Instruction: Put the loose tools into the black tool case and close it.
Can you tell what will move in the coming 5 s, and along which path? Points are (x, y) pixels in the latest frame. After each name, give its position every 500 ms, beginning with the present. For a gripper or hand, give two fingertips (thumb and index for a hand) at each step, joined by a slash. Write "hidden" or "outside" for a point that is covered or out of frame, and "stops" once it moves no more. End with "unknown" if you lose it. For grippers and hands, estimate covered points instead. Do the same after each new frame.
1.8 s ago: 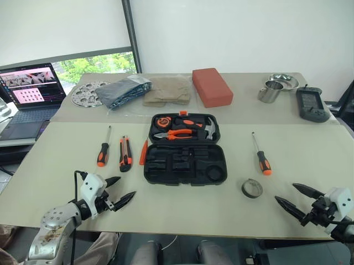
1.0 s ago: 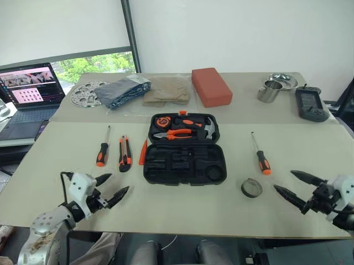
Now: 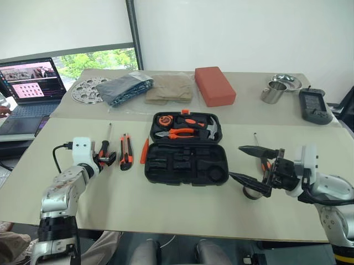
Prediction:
black and orange screwdriver: (105, 148) (105, 147) (142, 139) (174, 135) (175, 144) (173, 146) (170, 146) stops
left gripper: (93, 154)/(115, 153) (101, 153)/(107, 152) (136, 141)/(141, 144) (165, 133)/(167, 140) (165, 139)/(165, 147) (163, 142)/(163, 150) (160, 142)/(161, 150) (163, 136)/(163, 157) (173, 122)/(170, 145) (175, 130)/(174, 140) (174, 141)/(174, 144)
right gripper: (238, 147)/(228, 172) (243, 149)/(232, 173) (257, 151)/(244, 173) (269, 153)/(255, 174) (273, 157)/(257, 177) stops
human hand on the left: (7, 116)/(11, 112) (11, 116)/(19, 109) outside outside outside outside outside outside outside outside outside

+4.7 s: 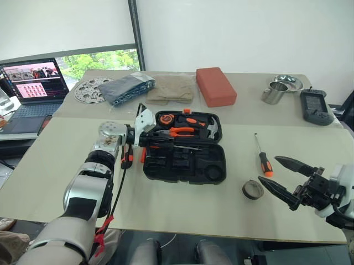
black and orange screwdriver: (264, 160) (265, 161) (266, 161) (266, 161) (266, 161) (266, 161) (264, 159) (263, 158) (255, 144) (210, 146) (195, 151)
left gripper: (174, 140)/(174, 144) (174, 141)/(174, 145) (175, 142)/(175, 145) (175, 142)/(175, 146) (178, 144)/(178, 147) (181, 145)/(181, 149) (176, 142)/(176, 152) (169, 137)/(169, 161) (151, 136)/(154, 163) (127, 144)/(135, 169) (120, 145)/(129, 169)
right gripper: (274, 157)/(258, 176) (274, 158)/(258, 177) (275, 158)/(258, 177) (275, 157)/(258, 177) (275, 156)/(258, 176) (274, 155)/(258, 175) (276, 157)/(260, 169) (267, 156)/(261, 162) (258, 145)/(254, 150) (217, 142)/(215, 151) (201, 142)/(200, 152)

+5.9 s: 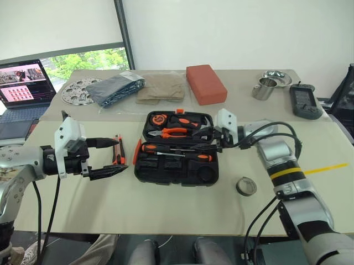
black tool case: (177, 149) (178, 149) (177, 149) (181, 150) (183, 150) (183, 150) (188, 150) (195, 150) stops
black and orange screwdriver: (161, 149) (163, 149) (162, 149) (166, 148) (167, 148) (167, 148) (172, 148) (178, 149) stops
black and orange screwdriver: (191, 157) (192, 157) (191, 157) (195, 157) (196, 157) (197, 157) (202, 157) (208, 157) stops
orange voltage tester pen: (137, 151) (138, 151) (137, 151) (141, 150) (142, 150) (143, 149) (146, 148) (149, 148) (149, 145) (149, 136) (172, 152)
orange and black utility knife: (118, 153) (120, 153) (119, 153) (123, 152) (124, 152) (125, 152) (127, 152) stops
roll of black tape: (246, 187) (246, 187) (245, 186) (250, 188) (251, 188) (252, 189) (254, 190) stops
left gripper: (119, 142)/(128, 166) (119, 144)/(128, 168) (117, 146)/(127, 169) (112, 142)/(131, 156) (113, 149)/(135, 153) (125, 150)/(141, 154) (133, 150)/(146, 154) (141, 150)/(150, 153) (144, 146)/(152, 149) (144, 135)/(150, 139) (164, 149)/(167, 156)
right gripper: (192, 134)/(190, 147) (188, 147)/(187, 152) (185, 153)/(186, 156) (196, 138)/(194, 151) (222, 132)/(213, 151) (235, 129)/(223, 148) (238, 129)/(225, 148) (239, 132)/(225, 150) (240, 134)/(226, 153) (243, 136)/(230, 156) (259, 147)/(248, 168)

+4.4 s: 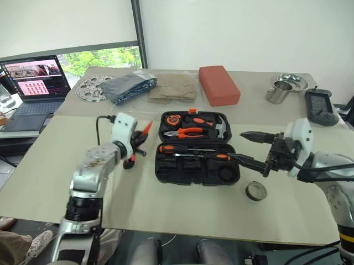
orange voltage tester pen: (144, 132) (167, 149) (178, 157) (179, 158) (179, 159) stops
left gripper: (141, 132)/(147, 136) (160, 146)/(164, 152) (170, 154)/(172, 160) (171, 155)/(173, 162) (172, 155)/(173, 165) (175, 153)/(174, 172) (177, 149)/(175, 173) (180, 139)/(181, 161) (184, 140)/(186, 152) (183, 156)/(182, 159) (178, 158)/(178, 161)
right gripper: (240, 134)/(227, 154) (256, 145)/(244, 165) (264, 149)/(252, 170) (265, 149)/(252, 170) (266, 148)/(252, 169) (266, 147)/(252, 168) (265, 146)/(251, 167) (263, 146)/(249, 166) (262, 145)/(248, 165) stops

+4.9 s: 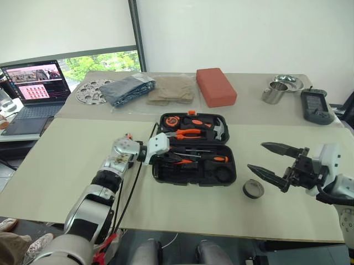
orange and black utility knife: (128, 151) (129, 151) (129, 151) (130, 151) (143, 138) (169, 141) (181, 173) stops
left gripper: (183, 158)/(181, 161) (159, 157)/(165, 159) (136, 155)/(150, 156) (119, 154)/(137, 154) (136, 142)/(145, 146) (159, 141)/(164, 152) (171, 168)/(172, 179) (176, 155)/(176, 173) (182, 143)/(181, 166) (181, 157)/(180, 170) (183, 170)/(182, 174)
right gripper: (261, 144)/(247, 165) (259, 144)/(247, 165) (258, 144)/(247, 166) (258, 145)/(249, 168) (261, 146)/(252, 169) (264, 148)/(254, 170) (267, 149)/(256, 171) (267, 149)/(256, 172) stops

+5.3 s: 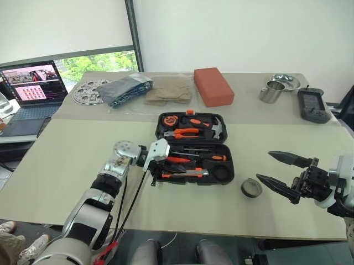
roll of black tape: (252, 188) (252, 188) (252, 188) (252, 188) (252, 188) (253, 188) (244, 181) (224, 169) (221, 173) (221, 174) (222, 176)
left gripper: (186, 169)/(185, 172) (183, 167)/(181, 169) (183, 168)/(181, 171) (183, 158)/(181, 169) (173, 146)/(169, 172) (171, 151)/(165, 181) (172, 153)/(166, 184) (170, 151)/(166, 182) (163, 139)/(165, 166) (149, 122)/(155, 131) (148, 117)/(153, 119)
right gripper: (268, 152)/(256, 174) (268, 152)/(256, 174) (268, 155)/(256, 176) (262, 164)/(252, 187) (250, 180)/(244, 200) (249, 189)/(245, 200) (240, 183)/(236, 188) (221, 166)/(217, 175) (223, 147)/(217, 172) (228, 131)/(219, 140) (221, 126)/(218, 129)

